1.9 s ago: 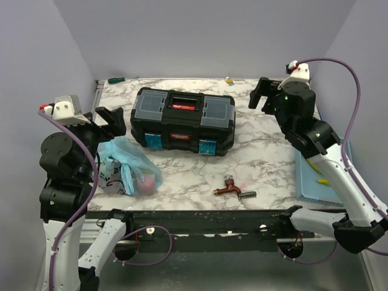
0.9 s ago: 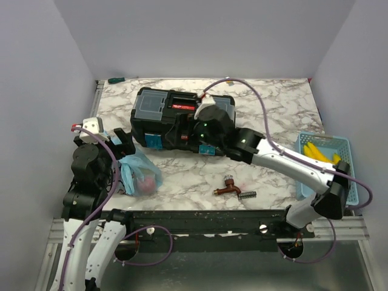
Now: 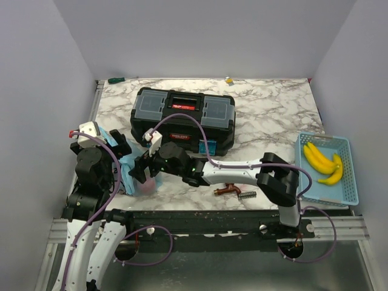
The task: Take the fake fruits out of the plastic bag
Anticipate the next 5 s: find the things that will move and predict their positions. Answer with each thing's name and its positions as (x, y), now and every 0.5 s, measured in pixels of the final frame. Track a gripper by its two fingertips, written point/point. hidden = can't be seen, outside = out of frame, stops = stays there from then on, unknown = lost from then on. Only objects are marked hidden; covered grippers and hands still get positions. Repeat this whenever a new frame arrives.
light blue printed plastic bag: (126, 168) (127, 168) (128, 168) (129, 169) (131, 170) (131, 170) (132, 171) (141, 174) (148, 176) (152, 176) (157, 176)
robot's left gripper: (96, 142)/(121, 134) (100, 142)/(125, 134) (105, 141)/(129, 135) (115, 139)/(139, 136) (117, 138)/(141, 136) (117, 138)/(142, 136) (120, 138)/(144, 137) (129, 143)/(151, 142) (135, 159)/(156, 157) (138, 157)/(157, 158) (138, 155)/(155, 156)
robot's right gripper: (130, 172)/(143, 159) (133, 169)/(144, 158) (140, 164)/(141, 163) (163, 165)/(163, 165) (151, 166)/(160, 158) (138, 172)/(149, 162) (147, 169)/(147, 169) (159, 172)/(159, 172) (173, 176)/(173, 176) (179, 171)/(179, 171) (183, 164)/(183, 164)

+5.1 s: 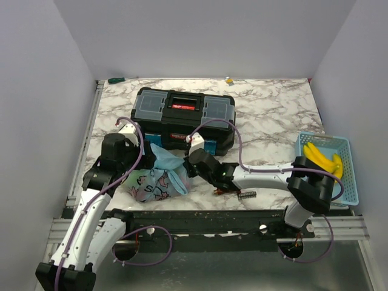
light blue printed plastic bag: (158, 176) (161, 176) (169, 174) (173, 175) stops
robot's left gripper: (138, 155)/(155, 156) (142, 155)/(161, 159) (152, 161)/(167, 166) (153, 164)/(172, 171) (167, 167)/(169, 167) (169, 166)/(169, 166) (169, 166)/(169, 166) (170, 167)/(170, 167) (166, 164)/(167, 165) (151, 158)/(153, 159) (161, 152)/(174, 161)
robot's right gripper: (184, 164)/(184, 164) (190, 165)/(190, 165) (192, 152)/(192, 152) (201, 154)/(201, 154) (201, 158)/(204, 157) (185, 155)/(202, 150) (176, 160)/(191, 160) (176, 164)/(185, 164) (187, 158)/(188, 159) (189, 161)/(190, 161) (185, 163)/(186, 163)

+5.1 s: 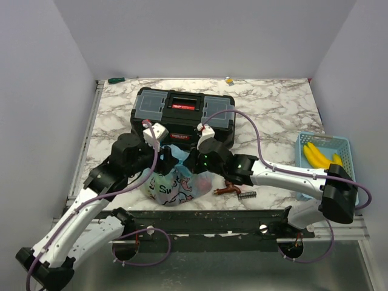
robot's left gripper: (166, 151)/(177, 159) (164, 154)/(174, 161) (161, 153)/(161, 153) (140, 149)/(140, 149) (144, 149)/(144, 149) (145, 149)/(145, 149) (142, 150)/(143, 150) (144, 144)/(161, 152) (165, 138)/(183, 152) (173, 141)/(183, 148) (166, 131)/(166, 131)
robot's right gripper: (184, 163)/(185, 163) (182, 165)/(183, 164) (181, 165)/(181, 164) (191, 158)/(192, 158) (171, 158)/(184, 148) (164, 159)/(166, 158) (197, 155)/(197, 155) (196, 155)/(196, 155) (196, 158)/(196, 158) (197, 158)/(197, 158) (208, 152)/(208, 152)

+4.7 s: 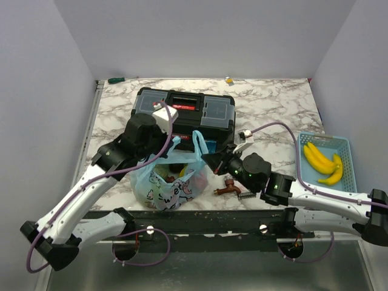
light blue printed plastic bag: (169, 176) (172, 169) (184, 159) (183, 164) (182, 168) (182, 171) (182, 172) (182, 172) (182, 172) (182, 171) (182, 168)
dark green netted fake melon: (160, 173) hidden (176, 158) (174, 160) (173, 161) (173, 162) (173, 162) (173, 163) (173, 164) (172, 162) (172, 159)
robot's left gripper: (172, 142)/(172, 142) (170, 122)/(170, 122) (158, 111)/(158, 111) (156, 131)/(156, 131) (157, 131)/(157, 131) (141, 134)/(154, 136) (144, 150)/(168, 152) (146, 144)/(174, 142) (156, 140)/(183, 138) (140, 152)/(141, 152) (127, 134)/(127, 134)
robot's right gripper: (203, 155)/(203, 155) (212, 147)/(212, 147) (226, 137)/(226, 137) (218, 147)/(230, 142) (200, 144)/(223, 137) (210, 141)/(213, 140) (206, 140)/(209, 139) (209, 142)/(212, 142) (210, 142)/(212, 142) (216, 141)/(216, 141) (210, 119)/(210, 119)

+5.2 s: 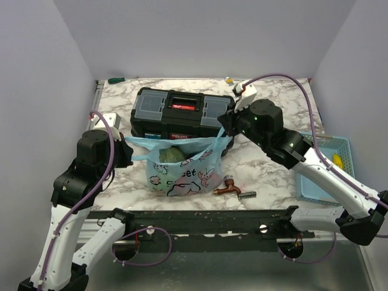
light blue printed plastic bag: (183, 166) (183, 171) (182, 172) (182, 173) (180, 177) (180, 177) (178, 177) (178, 177) (177, 173) stops
bright green fake fruit: hidden (167, 177) (167, 178) (169, 180) (170, 184) (170, 185) (169, 182) hidden (164, 175) (165, 175) (167, 174)
dark green netted fake melon: (172, 158) (172, 162) (172, 162) (171, 165) (170, 171) (170, 171) hidden hidden hidden hidden hidden
robot's left gripper: (131, 148)/(131, 148) (139, 156)/(139, 156) (138, 156)/(139, 156) (135, 160)/(136, 160) (131, 171)/(132, 171) (130, 179)/(130, 179) (128, 181)/(128, 181) stops
robot's right gripper: (218, 117)/(219, 117) (204, 125)/(220, 112) (172, 169)/(179, 162) (177, 181)/(183, 177) (178, 206)/(183, 201) (171, 192)/(181, 185) (162, 193)/(180, 180) (159, 191)/(174, 179) (159, 184)/(173, 173) (162, 183)/(176, 173) (164, 182)/(178, 172)

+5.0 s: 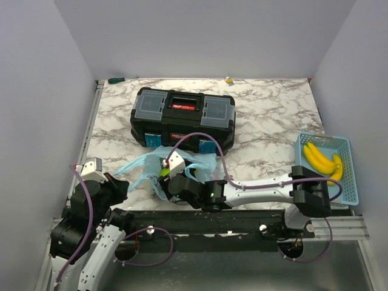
light blue printed plastic bag: (177, 173) (178, 170) (179, 170) (179, 172) (179, 173) (173, 182) (174, 183) (175, 183) (177, 179) (177, 174) (175, 179)
bright green fake fruit: (167, 174) (173, 166) (176, 165) (182, 171) (184, 174) (180, 190) (181, 193) (183, 192) hidden hidden (179, 189)
dark green netted fake melon: hidden hidden hidden (169, 165) (169, 165) (167, 173) (168, 174) (168, 173) (171, 173) (172, 167) hidden
robot's left gripper: (126, 182)/(127, 182) (126, 182)/(127, 182) (126, 182)/(126, 182) (126, 182)/(126, 182) (126, 182)/(126, 182) (120, 181)/(120, 181) (114, 194)/(135, 188) (138, 196)/(153, 186) (157, 176)/(157, 176) (158, 168)/(158, 167) (158, 186)/(158, 186)
robot's right gripper: (163, 182)/(177, 172) (167, 172)/(182, 164) (172, 165)/(188, 160) (173, 169)/(191, 164) (171, 170)/(191, 165) (172, 193)/(190, 181) (173, 191)/(192, 180) (168, 187)/(187, 175) (186, 188)/(192, 184) (182, 203)/(185, 199) (178, 196)/(189, 187)

